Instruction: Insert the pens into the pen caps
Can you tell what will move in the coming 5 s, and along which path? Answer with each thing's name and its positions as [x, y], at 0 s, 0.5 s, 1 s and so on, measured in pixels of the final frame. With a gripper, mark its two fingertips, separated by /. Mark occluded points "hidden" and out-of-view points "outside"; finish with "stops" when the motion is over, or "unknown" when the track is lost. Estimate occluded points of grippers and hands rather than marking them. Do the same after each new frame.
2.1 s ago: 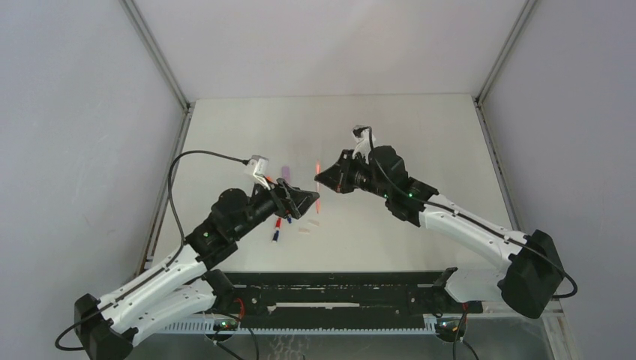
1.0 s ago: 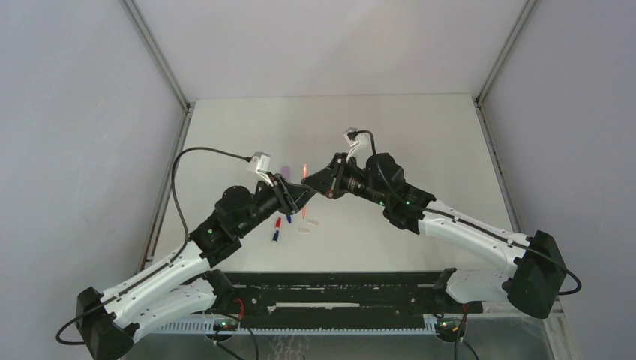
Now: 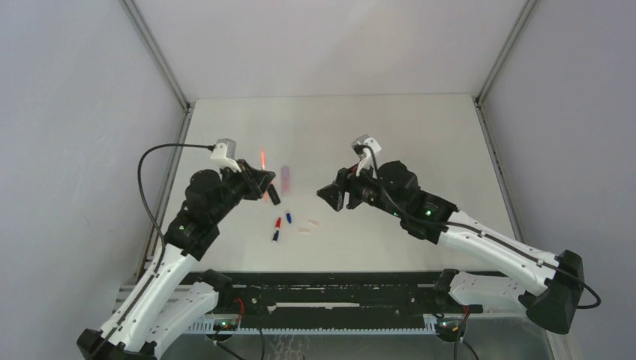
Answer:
thin orange pen: [264, 176] [246, 172] [234, 170] [233, 171] [232, 173] [232, 173] [254, 182] [284, 201] [297, 213] stops
translucent pen cap: [313, 222] [313, 222] [313, 222] hidden hidden hidden hidden hidden hidden [305, 190] [303, 189]
robot's left gripper: [271, 173]/[273, 173] [242, 167]/[244, 166] [241, 168]/[242, 168] [240, 169]/[241, 169] [239, 169]/[240, 169] [239, 170]/[240, 170] [253, 174]/[254, 174] [296, 197]/[297, 198] [309, 211]/[309, 213] stops
robot's right gripper: [319, 191]/[333, 183] [320, 223]/[329, 216] [318, 229]/[324, 222] [312, 223]/[316, 217] [311, 224]/[315, 219] [312, 220]/[313, 219] [317, 217]/[318, 216] [327, 209]/[328, 208] [317, 191]/[318, 190] [306, 187]/[307, 187] [303, 184]/[303, 184]

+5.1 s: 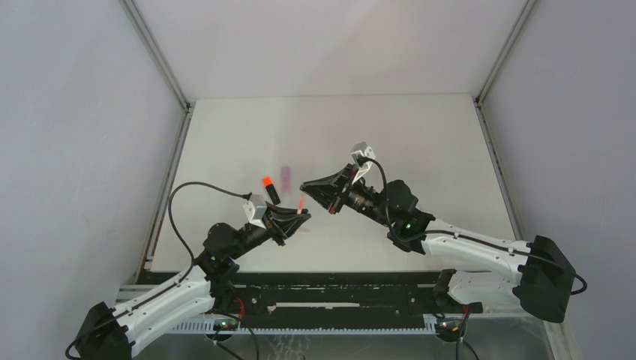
robot's right gripper: [302, 185]/[302, 184] [300, 186]/[301, 185] [299, 187]/[300, 186] [297, 188]/[297, 187] [296, 191]/[297, 191] [296, 194]/[297, 193] [299, 197]/[300, 196] [301, 199]/[302, 198] [302, 219]/[313, 204] [295, 204]/[305, 187] [291, 201]/[299, 188]

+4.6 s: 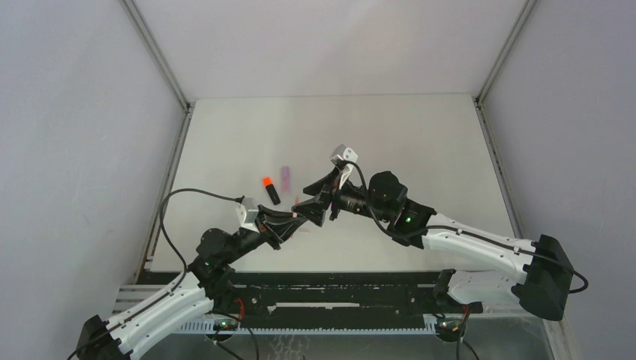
thin orange pen: [294, 216] [294, 216] [294, 219] [296, 227] [298, 230] [298, 231] [296, 231] [292, 227] [277, 207] [273, 200] [273, 200]
translucent pen cap: [297, 199] [297, 199] hidden hidden hidden hidden hidden hidden [267, 180] stops
robot's left gripper: [305, 215]/[306, 216] [306, 215]/[306, 217] [305, 215]/[306, 216] [307, 222]/[308, 223] [309, 225]/[309, 226] [308, 225]/[309, 226] [307, 226]/[307, 227] [305, 224]/[306, 225] [292, 201]/[292, 202] [284, 194]/[284, 195] [284, 194]/[284, 195]
robot's right gripper: [293, 205]/[304, 188] [290, 199]/[297, 189] [291, 197]/[292, 196] [295, 205]/[295, 204] [297, 208]/[298, 207] [297, 210]/[298, 209] [296, 209]/[296, 209] [293, 209]/[294, 208] [299, 221]/[310, 209] [293, 230]/[304, 216] [272, 227]/[279, 217]

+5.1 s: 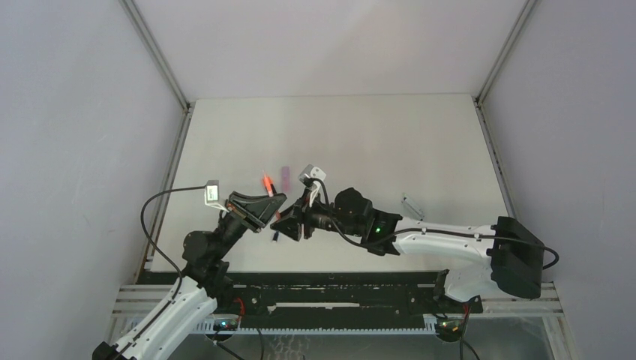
thin orange pen: [273, 200] [289, 207] [328, 227] [336, 247] [339, 268] [341, 280] hidden hidden [277, 204] [249, 199] [249, 200]
translucent pen cap: [266, 177] [281, 187] [318, 212] hidden hidden hidden hidden hidden hidden hidden hidden
robot's left gripper: [284, 194]/[284, 195] [284, 193]/[289, 200] [283, 203]/[299, 222] [319, 248]/[326, 276] [328, 256]/[333, 276] [337, 268]/[338, 275] [339, 271]/[339, 273] [329, 248]/[330, 250] [275, 191]/[277, 192] [253, 196]/[254, 196] [254, 197]/[256, 198]
robot's right gripper: [271, 225]/[277, 217] [281, 222]/[281, 221] [339, 241]/[340, 240] [355, 282]/[355, 281] [349, 290]/[349, 289] [346, 289]/[346, 288] [346, 285]/[348, 284] [347, 236]/[358, 226] [345, 227]/[355, 220] [311, 233]/[320, 225] [298, 233]/[305, 224]

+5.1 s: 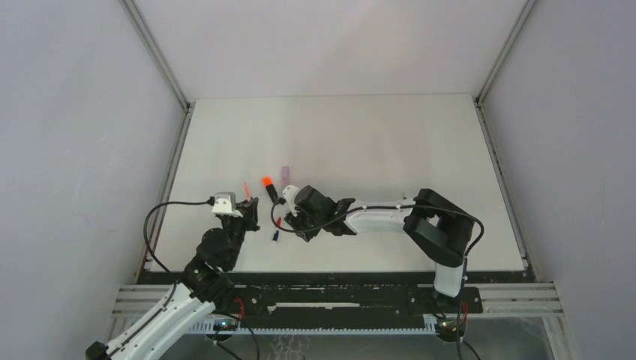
robot's right gripper: [297, 233]/[303, 224] [302, 229]/[304, 225] [316, 231]/[317, 230] [321, 239]/[325, 234] [327, 243]/[334, 236] [327, 238]/[334, 231] [328, 231]/[336, 225] [326, 225]/[334, 220] [327, 221]/[335, 216] [324, 212]/[332, 209] [316, 207]/[327, 204]

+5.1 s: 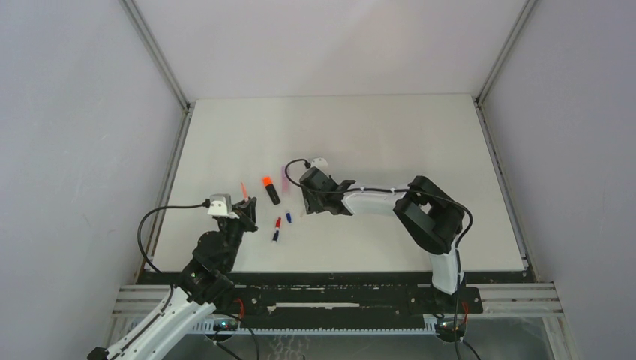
thin orange pen: [246, 200] [246, 201] [246, 201] [246, 201] [246, 201] [246, 201] [246, 201] [246, 201] [262, 206] [282, 218] [290, 225]
robot's left gripper: [252, 197]/[253, 197] [251, 198]/[253, 198] [252, 198]/[253, 198] [252, 198]/[253, 198] [252, 198]/[253, 198] [252, 198]/[253, 198] [252, 198]/[253, 198] [252, 198]/[253, 198] [264, 199]/[266, 199] [300, 215]/[301, 217] [303, 222]/[304, 223]
robot's right gripper: [309, 205]/[322, 201] [299, 200]/[312, 197] [298, 205]/[310, 202] [296, 210]/[307, 207] [297, 211]/[306, 209] [294, 218]/[306, 215] [297, 218]/[306, 216] [301, 216]/[305, 215] [315, 217]/[316, 216] [317, 193]/[318, 193] [301, 184]/[301, 184]

